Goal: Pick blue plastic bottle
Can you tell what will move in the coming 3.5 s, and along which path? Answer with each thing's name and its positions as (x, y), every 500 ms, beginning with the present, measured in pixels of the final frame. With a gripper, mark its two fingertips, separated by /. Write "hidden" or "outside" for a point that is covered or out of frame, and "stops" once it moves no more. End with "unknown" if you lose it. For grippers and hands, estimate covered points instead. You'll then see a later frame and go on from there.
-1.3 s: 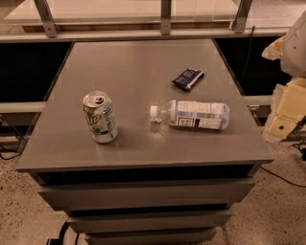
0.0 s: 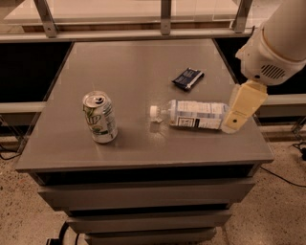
clear plastic bottle with blue and white label: (192, 115) (192, 115) (192, 115) (192, 115) (190, 115) (203, 107) (216, 98) (227, 89)
robot gripper: (228, 130)/(238, 56) (204, 133)/(216, 68) (186, 137)/(197, 81) (179, 135)/(188, 90) (175, 127)/(181, 100) (186, 119)/(192, 90) (198, 111)/(204, 80) (207, 102)/(213, 70)

